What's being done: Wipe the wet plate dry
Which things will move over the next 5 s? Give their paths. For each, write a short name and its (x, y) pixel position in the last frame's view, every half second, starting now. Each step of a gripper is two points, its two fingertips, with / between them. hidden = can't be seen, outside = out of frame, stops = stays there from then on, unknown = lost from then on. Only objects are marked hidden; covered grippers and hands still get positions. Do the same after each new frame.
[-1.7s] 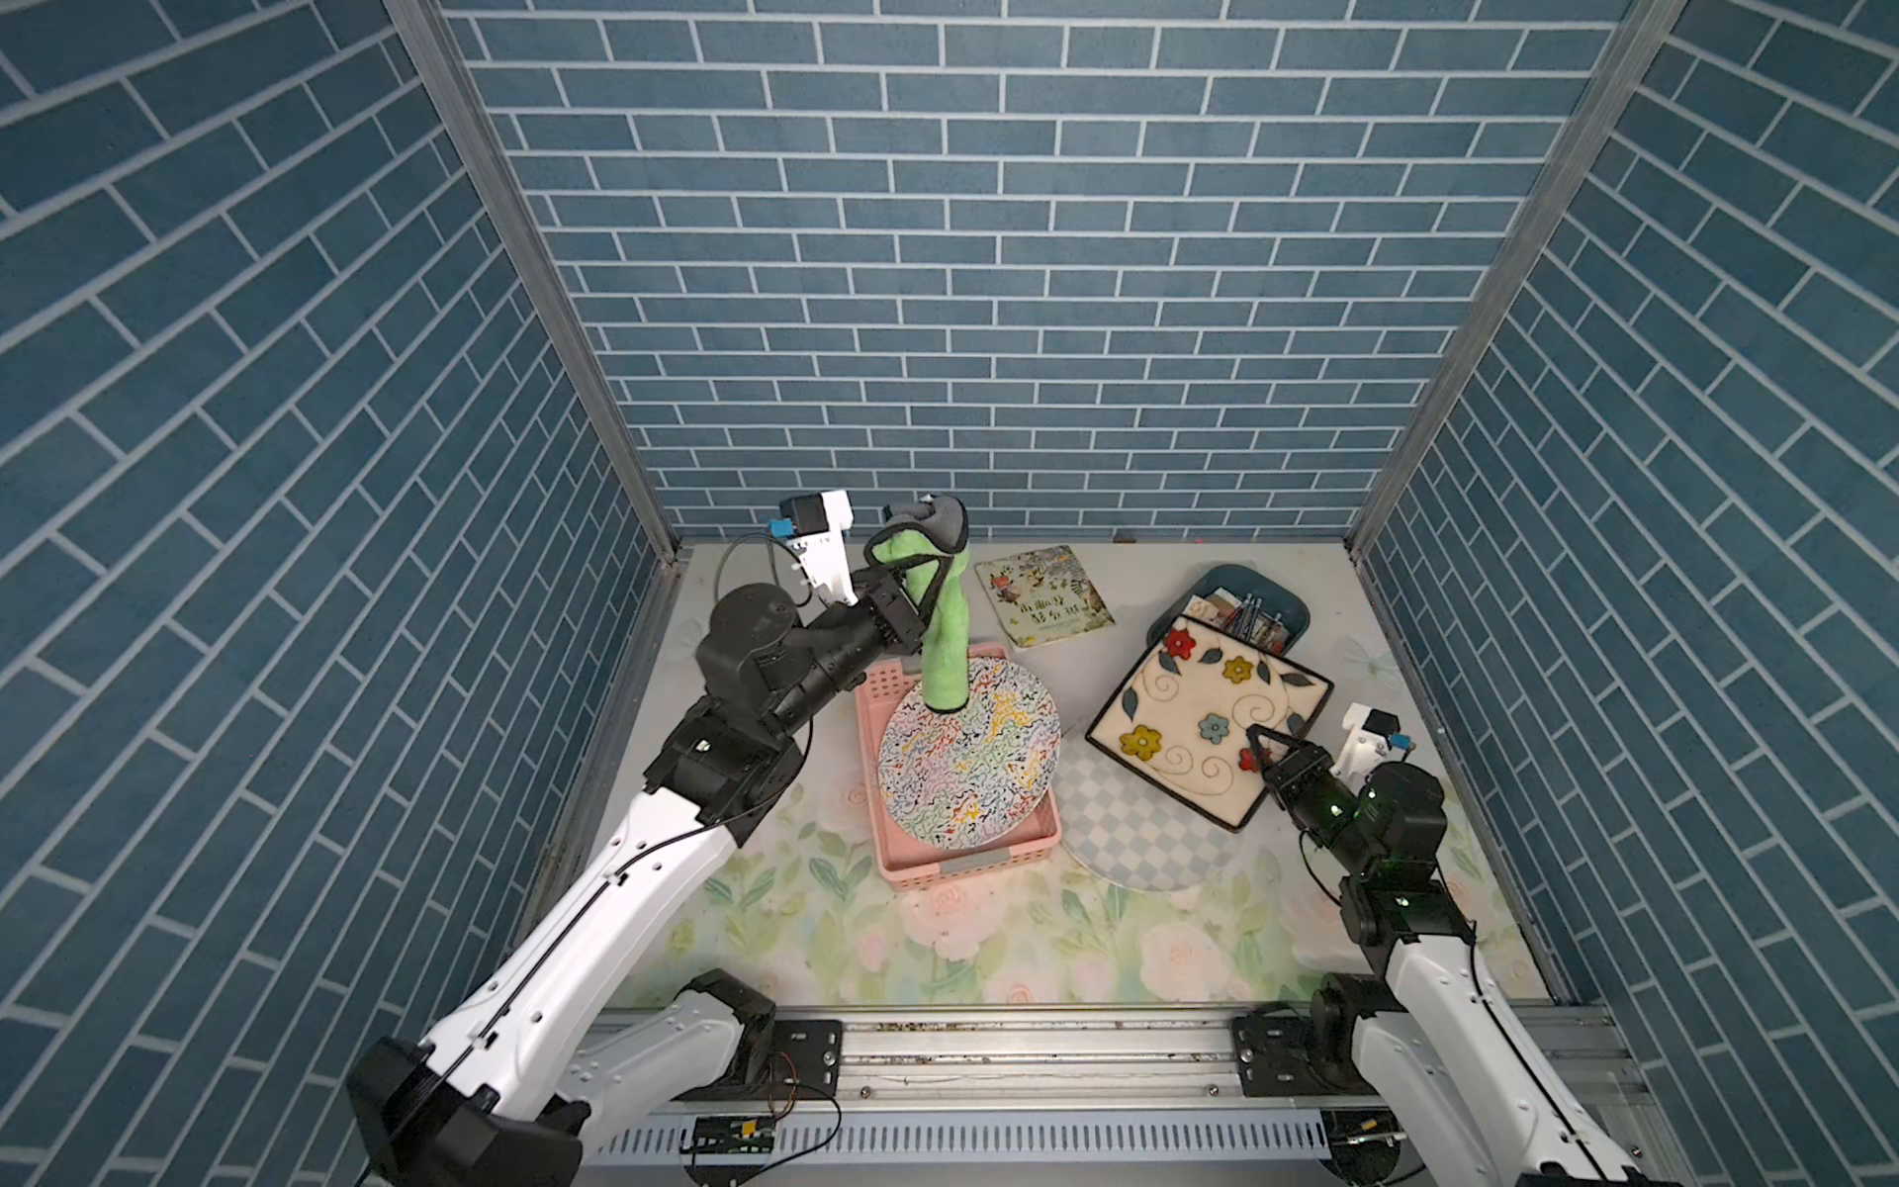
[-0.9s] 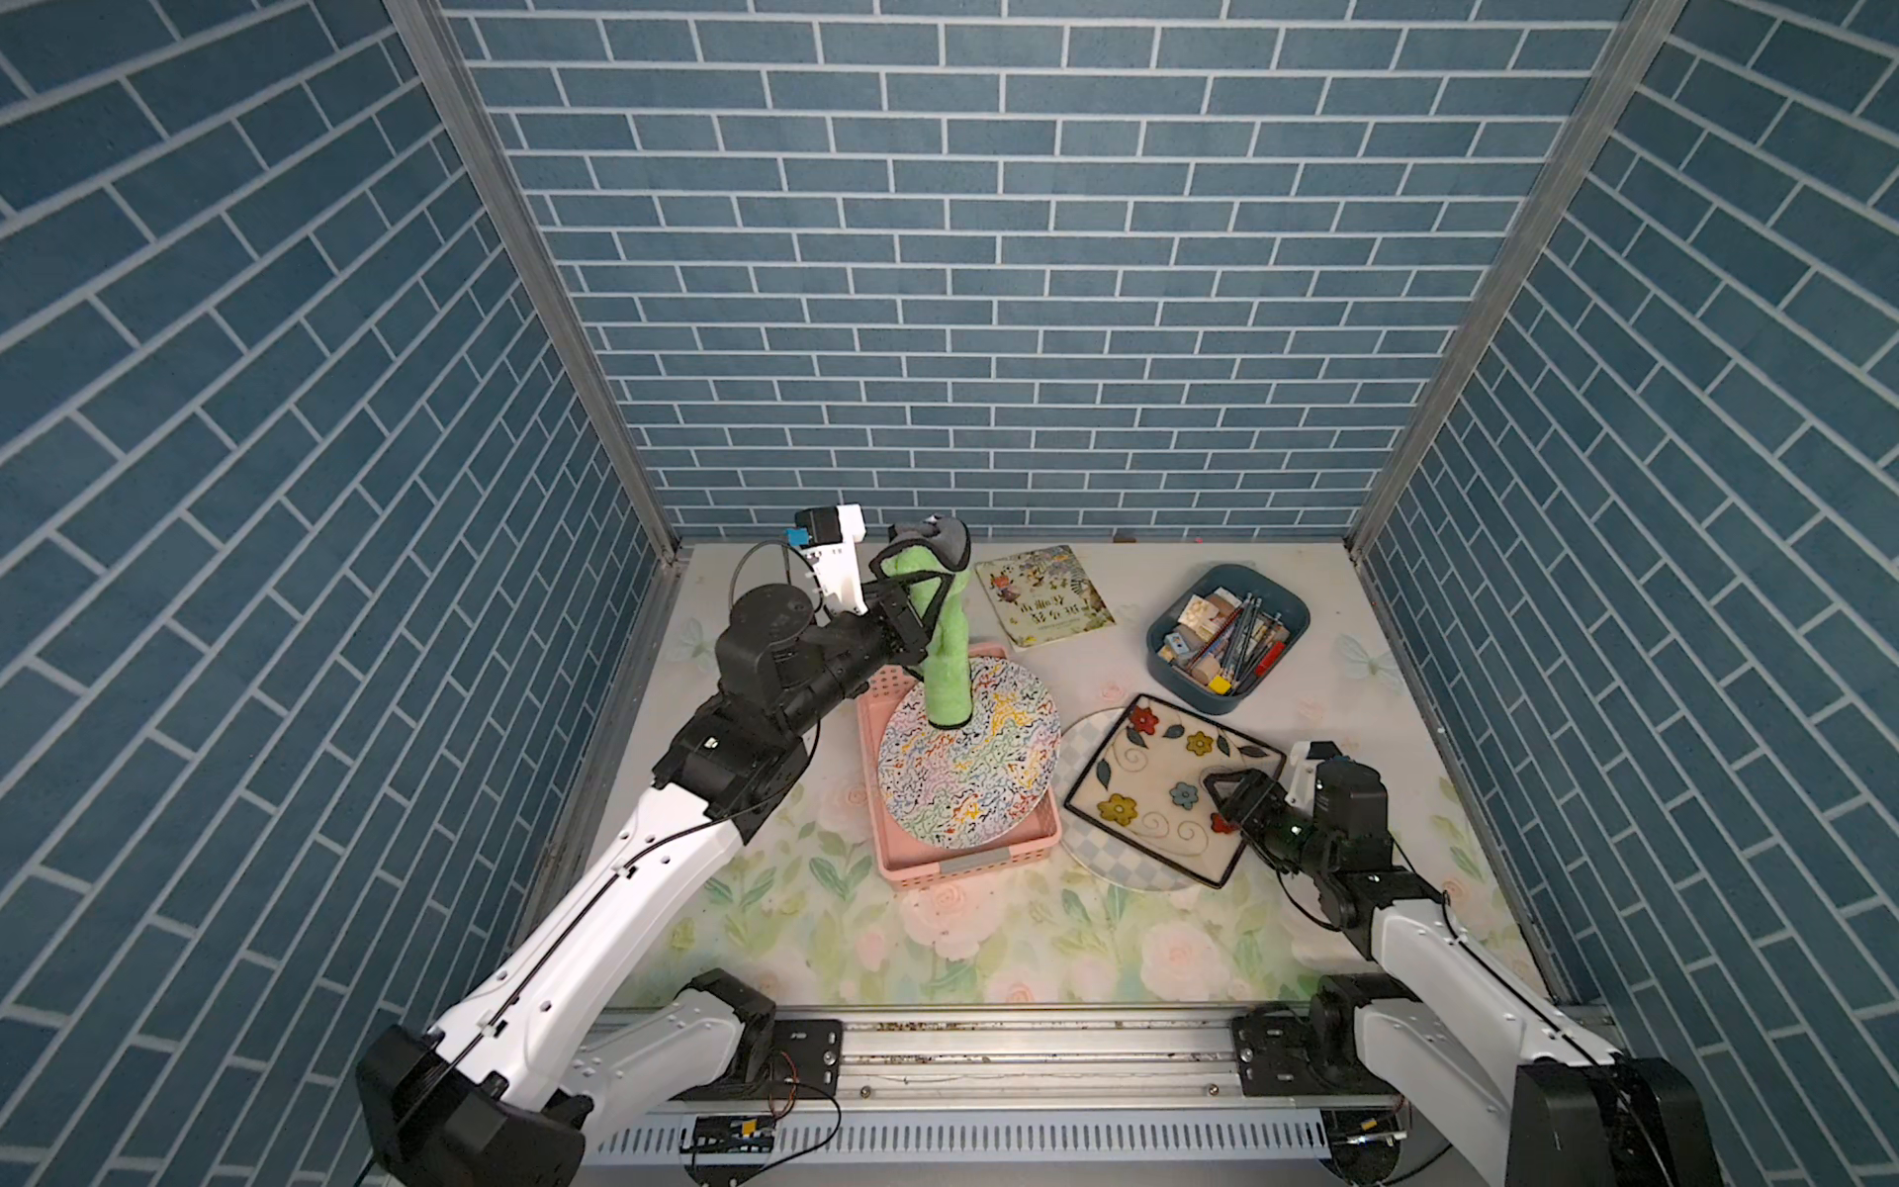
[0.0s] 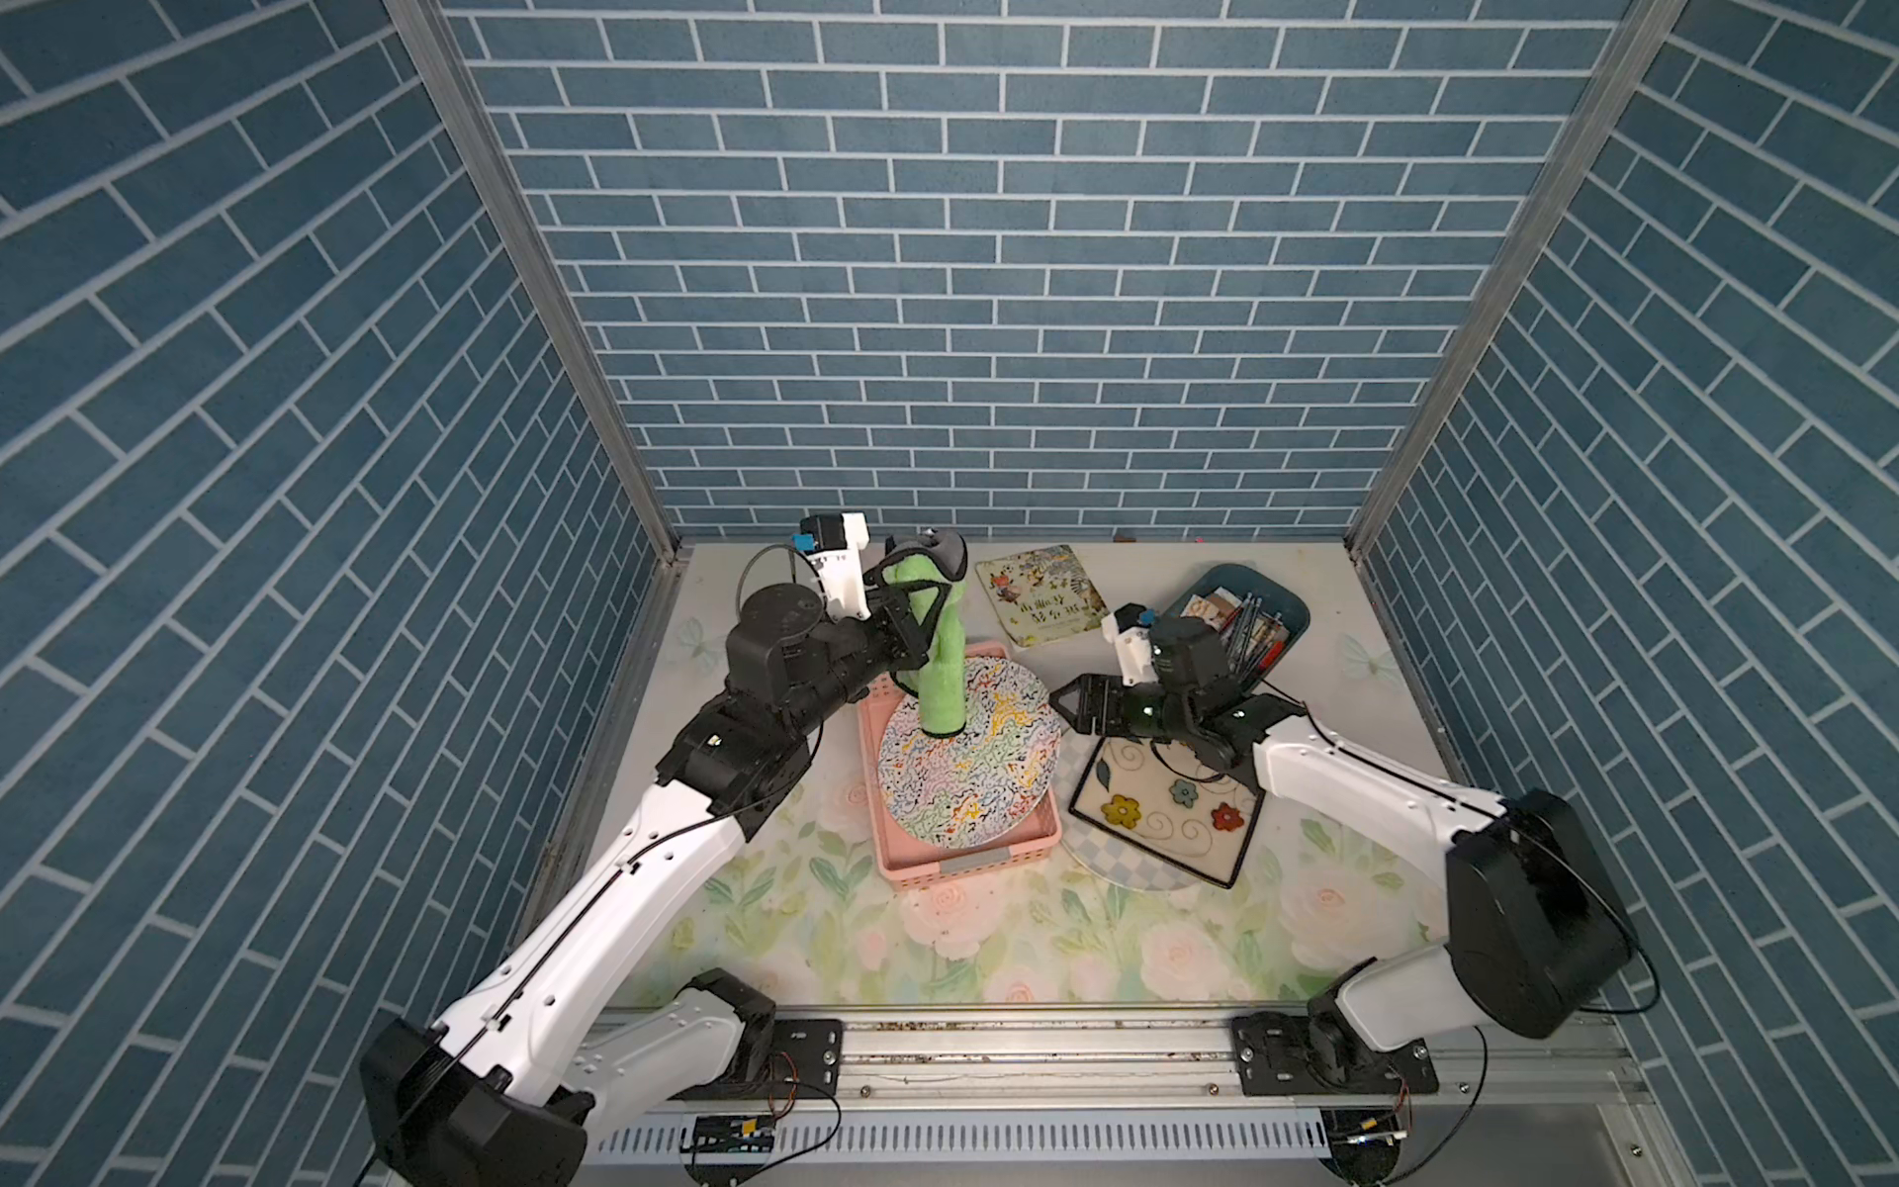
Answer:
round multicolored patterned plate: (967, 751) (963, 747) (987, 688) (1013, 616) (1034, 580) (998, 606) (986, 624) (973, 637) (1016, 608) (1049, 580) (1059, 562)
green and gray cloth: (932, 623) (932, 627) (928, 648) (967, 688) (982, 655) (994, 623) (968, 591) (1006, 593) (1006, 592) (1011, 599) (980, 573)
robot's left gripper: (939, 583)/(947, 582) (938, 590)/(947, 588) (937, 593)/(946, 592) (964, 662)/(972, 661) (1008, 618)/(1015, 616) (1039, 593)/(1045, 592) (1004, 540)/(1010, 537) (972, 525)/(979, 522) (1022, 561)/(1030, 559) (1060, 620)/(1068, 621) (1014, 575)/(1021, 574)
robot's right gripper: (1055, 693)/(1091, 698) (1037, 709)/(1045, 710) (1041, 687)/(1042, 687) (1098, 595)/(1100, 595) (1113, 587)/(1115, 588) (1078, 603)/(1079, 604) (1063, 621)/(1064, 621) (1063, 625)/(1064, 625) (1076, 622)/(1078, 622) (1122, 590)/(1123, 591) (1140, 580)/(1141, 580)

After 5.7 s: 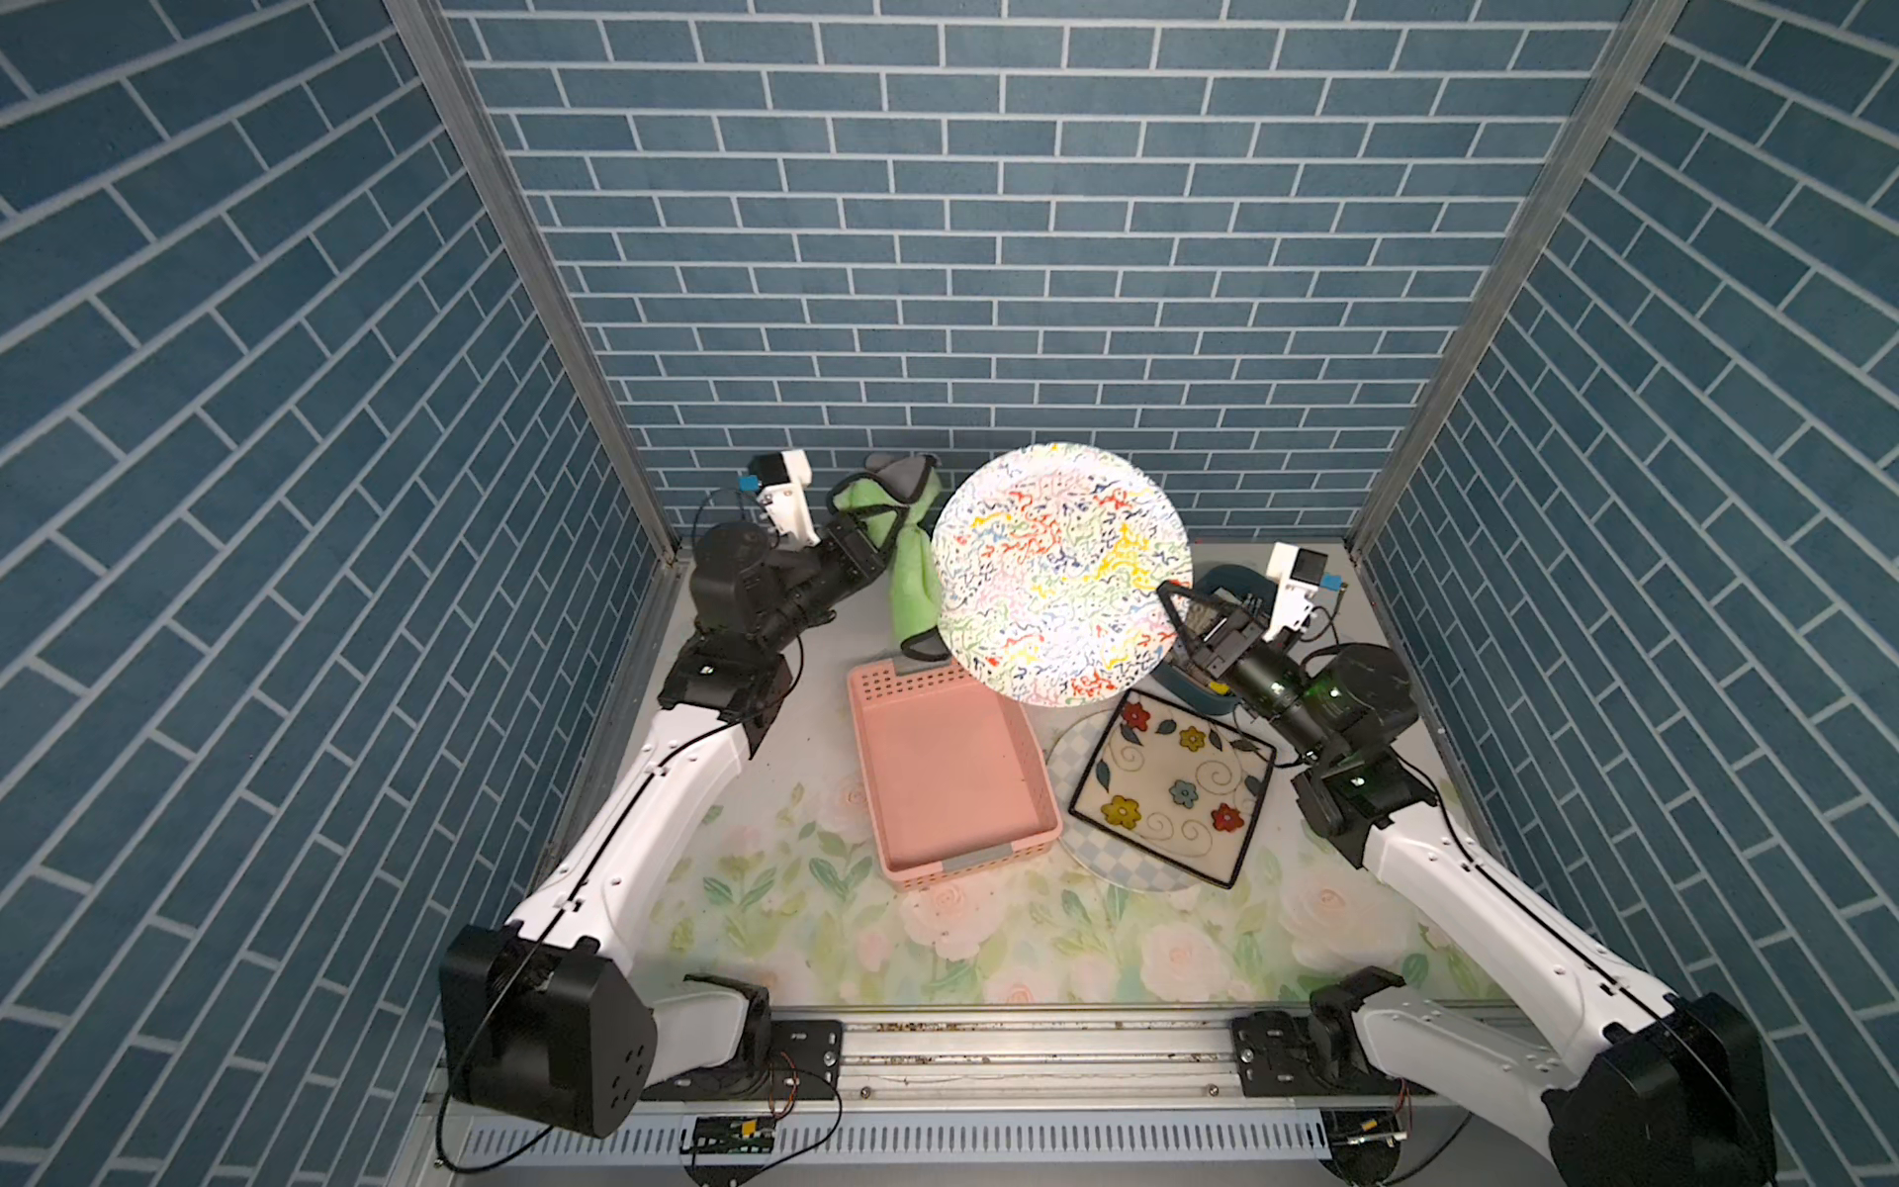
round multicolored patterned plate: (1059, 573) (1050, 525) (970, 519) (1030, 441) (981, 534) (1006, 520) (1009, 454) (1089, 450) (1012, 515) (979, 552) (952, 592)
green and gray cloth: (896, 543) (917, 496) hidden (1007, 540) (948, 448) (948, 468) (1015, 593) (921, 562) (981, 563) (1017, 577) (1011, 548)
robot's left gripper: (899, 508)/(904, 505) (923, 473)/(917, 469) (977, 470)/(965, 467) (969, 449)/(957, 446) (1010, 454)/(996, 452) (939, 408)/(925, 407) (1040, 540)/(1033, 536) (923, 502)/(930, 501) (1039, 551)/(1049, 551) (954, 505)/(963, 502) (984, 465)/(994, 462)
robot's right gripper: (1163, 589)/(1164, 590) (1173, 550)/(1172, 549) (1104, 525)/(1102, 524) (1184, 476)/(1183, 476) (1133, 472)/(1132, 470) (1114, 558)/(1112, 557) (1136, 457)/(1134, 457) (1199, 474)/(1199, 475) (1123, 516)/(1124, 516) (1128, 524)/(1129, 525) (1079, 562)/(1080, 562)

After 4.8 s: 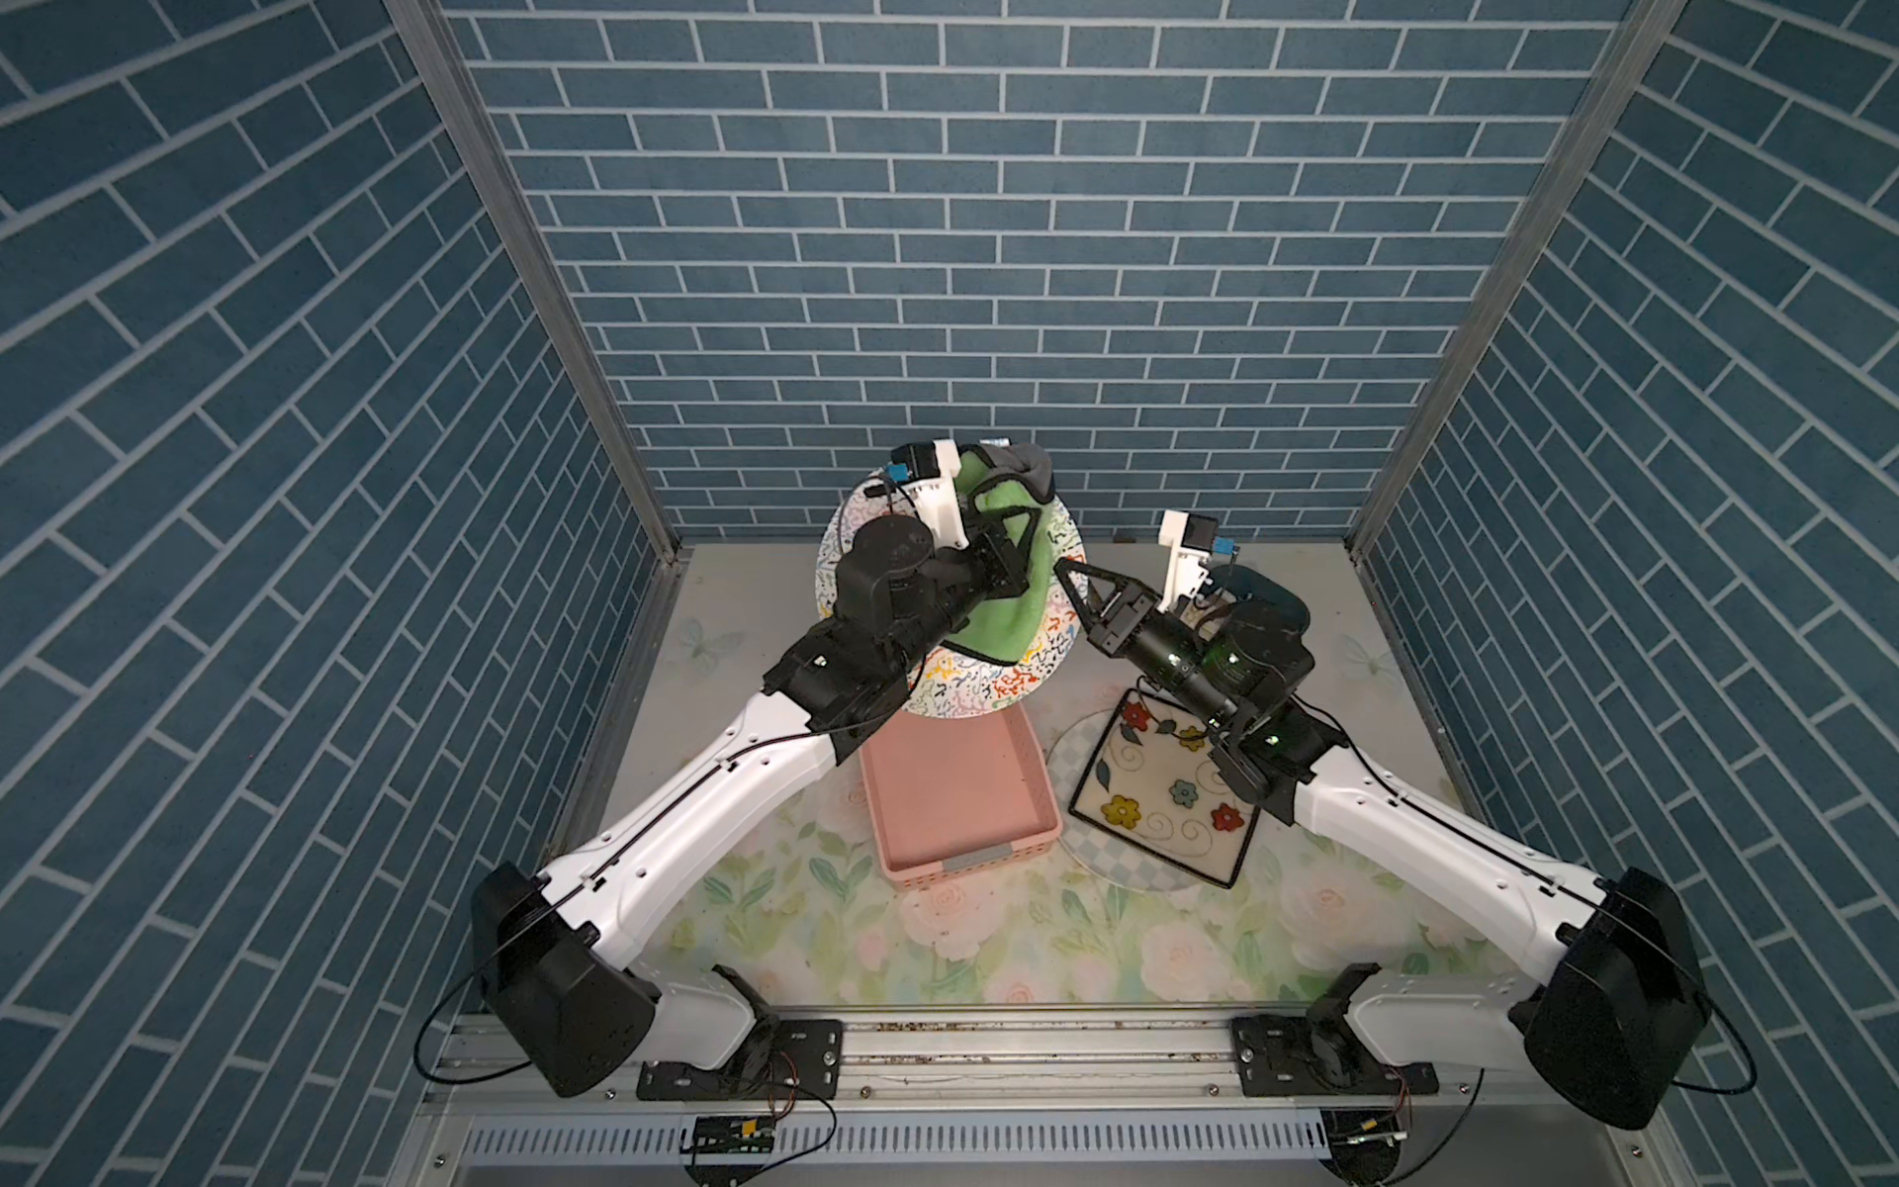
round multicolored patterned plate: (953, 591) (950, 596) (1006, 599) (1107, 507) (1057, 518) (1045, 515) (1056, 493) (1149, 580) (1193, 664) (1172, 728) (1151, 793)
green and gray cloth: (1000, 552) (1034, 539) (1026, 545) (905, 489) (941, 470) hidden (1027, 605) (899, 569) (839, 571) (850, 595) (862, 620)
robot's left gripper: (1024, 507)/(1033, 505) (1083, 492)/(1093, 492) (1006, 518)/(1016, 519) (932, 497)/(938, 495) (973, 448)/(963, 446) (1035, 476)/(1024, 472) (1059, 518)/(1050, 516) (907, 468)/(910, 468) (861, 550)/(872, 547) stops
robot's right gripper: (1061, 565)/(1062, 565) (1062, 573)/(1063, 573) (1111, 579)/(1111, 580) (1218, 526)/(1219, 527) (1172, 534)/(1170, 533) (1190, 510)/(1188, 510) (1182, 501)/(1180, 501) (1290, 566)/(1290, 567) (1288, 702)/(1289, 704) (1238, 772)/(1239, 774) (1232, 808)/(1242, 819)

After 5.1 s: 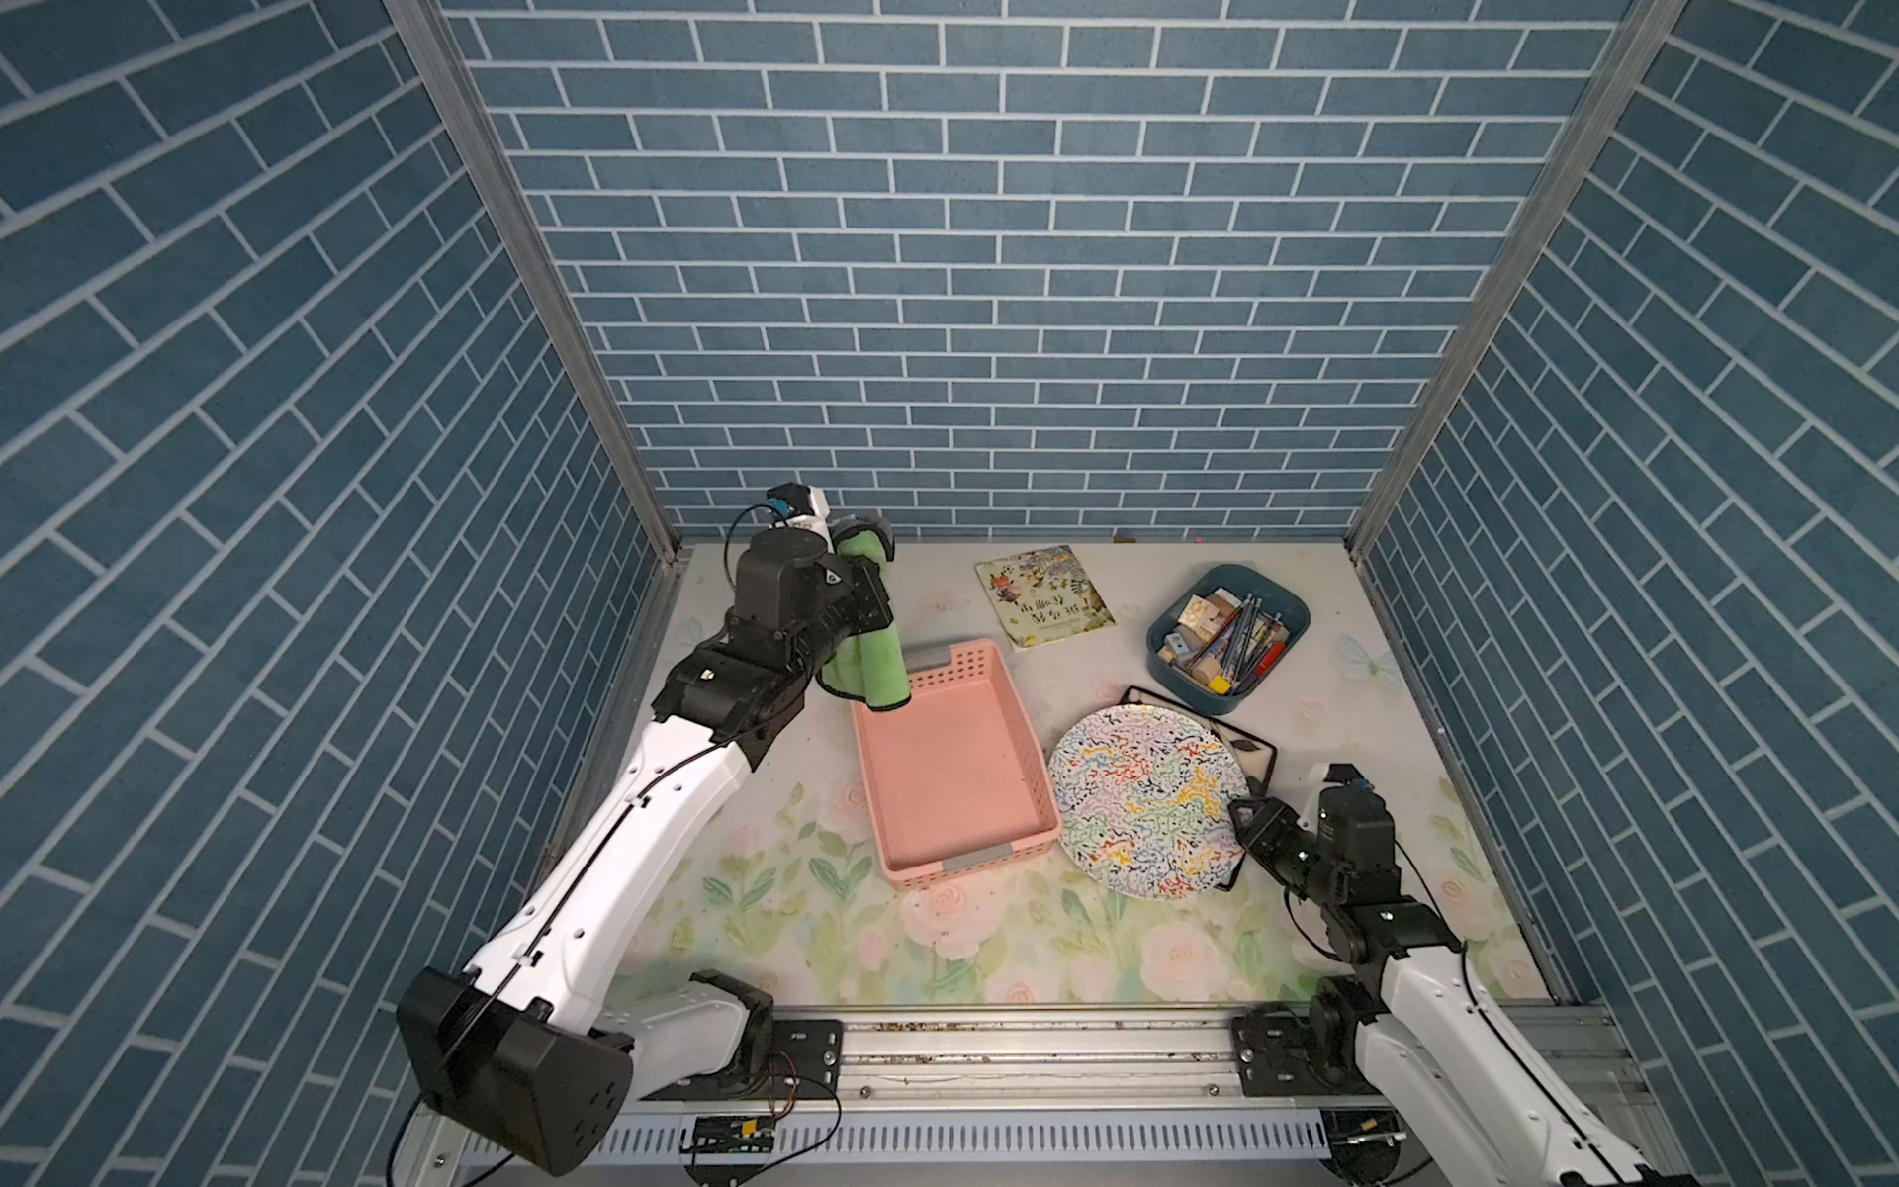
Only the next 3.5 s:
green and gray cloth: (863, 623) (866, 593) (890, 585) (905, 599) stops
robot's left gripper: (865, 565)/(875, 563) (865, 548)/(876, 545) (852, 507)/(914, 492) (806, 505)/(883, 487) (719, 733)/(799, 711) (695, 735)/(776, 713) (715, 706)/(791, 691) (720, 702)/(796, 689)
robot's right gripper: (1232, 800)/(1248, 819) (1267, 689)/(1311, 733) (1262, 678)/(1307, 720) (1269, 676)/(1323, 717) (1314, 726)/(1387, 765) (1274, 702)/(1349, 718) stops

